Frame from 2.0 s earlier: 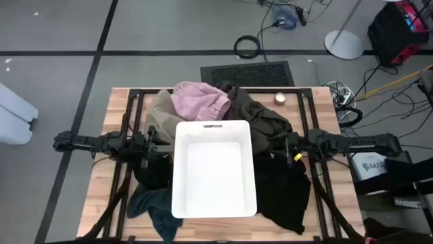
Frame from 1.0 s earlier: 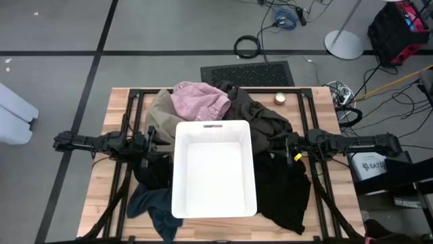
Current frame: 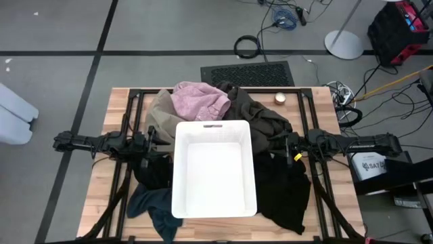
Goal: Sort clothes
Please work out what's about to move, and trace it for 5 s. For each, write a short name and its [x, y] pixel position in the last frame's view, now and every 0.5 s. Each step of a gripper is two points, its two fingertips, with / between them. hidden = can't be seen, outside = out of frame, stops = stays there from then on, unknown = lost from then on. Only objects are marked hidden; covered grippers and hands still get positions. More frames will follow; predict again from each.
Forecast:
robot's left gripper: [172, 145]/[170, 154] [172, 145]/[170, 154] [172, 145]/[170, 154] [172, 145]/[170, 154] [172, 145]/[170, 154] [172, 145]/[170, 154] [171, 143]/[170, 153] [167, 139]/[165, 148] [165, 139]/[161, 146] [165, 135]/[162, 143] [165, 134]/[162, 141]
robot's right gripper: [267, 150]/[267, 140] [267, 150]/[267, 140] [267, 150]/[267, 140] [267, 150]/[267, 140] [267, 150]/[267, 140] [267, 150]/[267, 139] [267, 149]/[267, 138] [274, 139]/[271, 131] [288, 131]/[283, 122] [291, 126]/[286, 116] [301, 120]/[297, 109]

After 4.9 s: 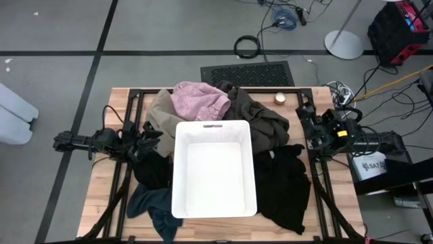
robot's left gripper: [165, 134]/[162, 141] [168, 142]/[164, 149] [170, 155]/[167, 162] [171, 150]/[169, 158] [171, 152]/[168, 161] [172, 153]/[170, 162] [172, 148]/[171, 157] stops
robot's right gripper: [299, 121]/[295, 110] [299, 125]/[294, 111] [257, 142]/[250, 127] [208, 175]/[202, 160] [189, 167]/[187, 152] [206, 98]/[212, 92] [217, 101]/[224, 97] [218, 102]/[224, 96] [221, 105]/[228, 99] [222, 99]/[223, 98] [201, 87]/[201, 87]

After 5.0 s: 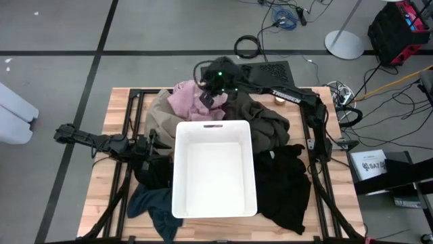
pink shirt: [198, 102] [198, 96] [236, 92] [284, 108] [251, 134] [232, 155] [235, 168] [235, 166] [233, 163] stops
robot's right gripper: [201, 87]/[201, 87] [196, 84]/[196, 84] [262, 64]/[262, 64] [354, 52]/[354, 52] [235, 91]/[235, 91] [203, 139]/[203, 139] [219, 161]/[219, 161] [228, 155]/[229, 152] [238, 127]/[245, 118] [241, 111]/[252, 105] [252, 121]/[262, 116]

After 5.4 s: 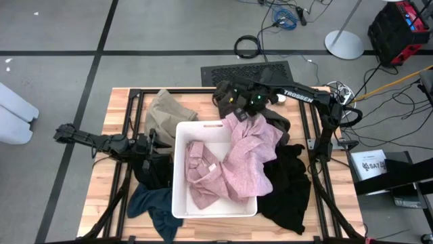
pink shirt: [233, 163] [233, 162] [233, 161] [233, 161] [233, 161] [234, 154] [225, 137] [222, 166] [223, 176] [223, 177] [221, 179]
robot's right gripper: [251, 114]/[251, 114] [230, 86]/[230, 86] [251, 98]/[253, 97] [248, 111]/[258, 106] [255, 121]/[262, 117] [245, 107]/[245, 107] [224, 86]/[224, 86] [228, 159]/[228, 159] [221, 150]/[221, 150] [220, 179]/[220, 178] [212, 169]/[213, 168]

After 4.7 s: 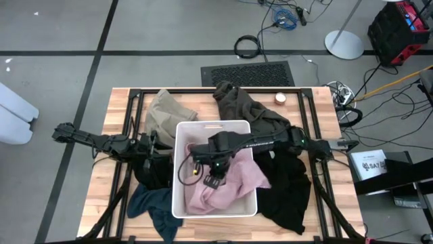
dark blue garment: [156, 209] [156, 209] [156, 209] [156, 209] [156, 209] [156, 209] [156, 209] [156, 209] [156, 209] [154, 189] [152, 169]
robot's left gripper: [173, 149]/[172, 157] [173, 149]/[172, 157] [173, 148]/[172, 156] [173, 151]/[171, 159] [168, 142]/[166, 151] [163, 153]/[161, 162] [156, 187]/[154, 195] [155, 204]/[153, 213] [158, 201]/[156, 208] [152, 198]/[152, 199] [156, 167]/[156, 168]
robot's right gripper: [218, 177]/[219, 176] [214, 162]/[214, 161] [223, 153]/[223, 151] [217, 139]/[217, 139] [214, 135]/[214, 135] [225, 125]/[225, 125] [224, 127]/[225, 123] [222, 129]/[224, 120] [221, 128]/[223, 118] [221, 128]/[223, 118] [218, 136]/[217, 125]

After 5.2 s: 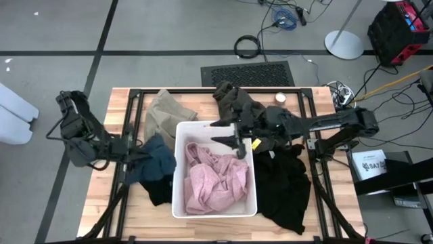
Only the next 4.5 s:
dark blue garment: [152, 161] [173, 158] [161, 160] [175, 150] [188, 140] [202, 129] [205, 136] [208, 142] [211, 148] [209, 150]
robot's left gripper: [157, 156]/[157, 156] [165, 141]/[165, 141] [168, 144]/[168, 144] [168, 142]/[169, 143] [163, 137]/[164, 145] [160, 140]/[161, 147] [165, 144]/[166, 151] stops
robot's right gripper: [211, 137]/[209, 124] [182, 142]/[183, 130] [171, 155]/[170, 142] [172, 149]/[172, 148] [186, 131]/[186, 131] [209, 121]/[209, 121] [214, 144]/[214, 143] [208, 154]/[208, 154] [208, 140]/[208, 139] [206, 144]/[209, 136]

